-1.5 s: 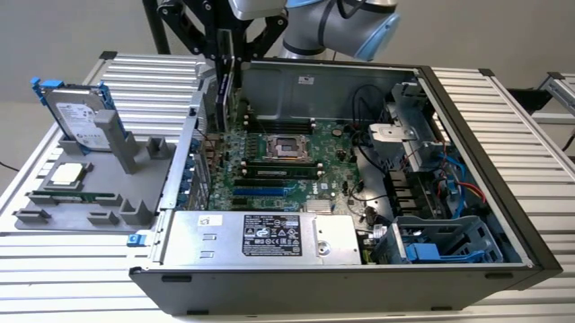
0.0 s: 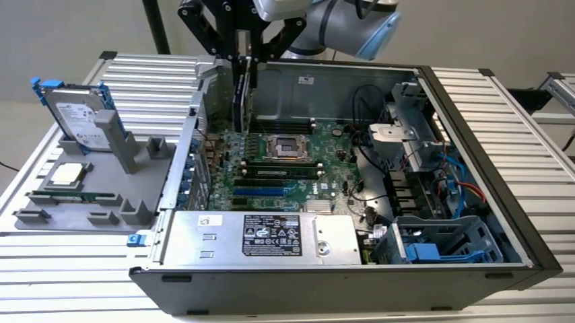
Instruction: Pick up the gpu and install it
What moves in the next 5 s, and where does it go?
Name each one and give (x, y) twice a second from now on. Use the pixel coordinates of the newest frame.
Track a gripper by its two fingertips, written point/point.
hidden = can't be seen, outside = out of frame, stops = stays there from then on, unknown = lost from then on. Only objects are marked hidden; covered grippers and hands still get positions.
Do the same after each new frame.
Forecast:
graphics card: (242, 92) (247, 92) (252, 92) (258, 92) (261, 92) (266, 92) (269, 93) (273, 93) (275, 93) stops
gripper: (246, 84)/(246, 84) (251, 84)/(251, 84) (256, 84)/(256, 84) (260, 84)/(260, 84) (264, 84)/(264, 84) (267, 84)/(267, 84) (271, 84)/(271, 84) (274, 85)/(274, 85) stops

